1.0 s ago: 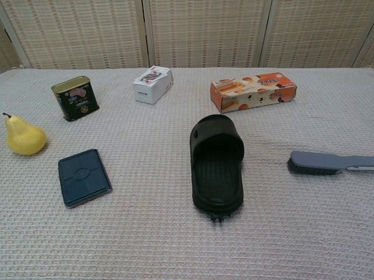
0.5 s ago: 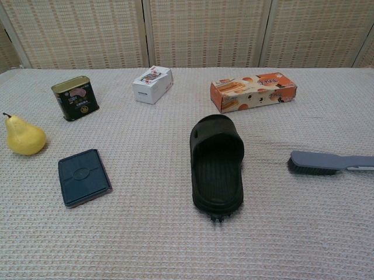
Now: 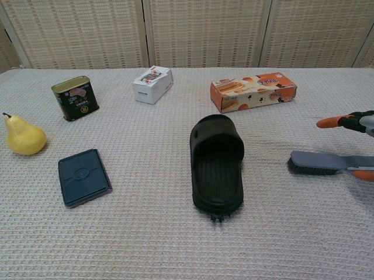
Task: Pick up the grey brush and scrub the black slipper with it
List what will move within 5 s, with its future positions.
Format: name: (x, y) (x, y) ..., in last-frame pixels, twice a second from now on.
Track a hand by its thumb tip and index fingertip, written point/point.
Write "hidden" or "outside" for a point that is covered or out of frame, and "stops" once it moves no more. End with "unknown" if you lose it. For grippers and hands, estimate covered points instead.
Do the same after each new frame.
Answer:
grey brush: (334, 163) (334, 163) (334, 163) (333, 163) (331, 163) (327, 159) (327, 127) (289, 127) (261, 126) (247, 122) (251, 123)
black slipper: (217, 165) (217, 165) (217, 165) (217, 165) (217, 165) (217, 165) (217, 165) (217, 165) (213, 166) (205, 166) (205, 166)
robot hand with orange fingertips: (353, 173)/(318, 124) (341, 179)/(311, 145) (334, 178)/(310, 154) (331, 174)/(316, 156) (324, 174)/(318, 156) (318, 169)/(316, 150) (319, 137)/(319, 118) (275, 135)/(272, 118) (249, 137)/(245, 119) (234, 134)/(230, 116) (237, 136)/(233, 118)

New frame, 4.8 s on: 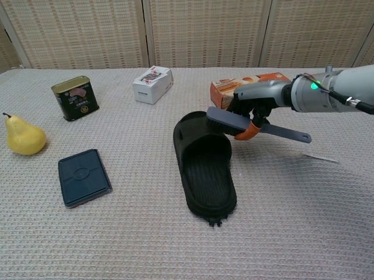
grey brush: (250, 124) (253, 121) (254, 122) (265, 126) (257, 123) (248, 125) (274, 124) (307, 148) (332, 162) (340, 163) (342, 170)
robot hand with orange fingertips: (236, 138)/(232, 119) (238, 133)/(235, 116) (239, 134)/(234, 117) (250, 139)/(244, 122) (243, 136)/(238, 119) (234, 138)/(229, 119) (258, 137)/(252, 119) (294, 162)/(282, 144) (322, 178)/(303, 163) (344, 164)/(308, 137) (363, 148)/(311, 99)

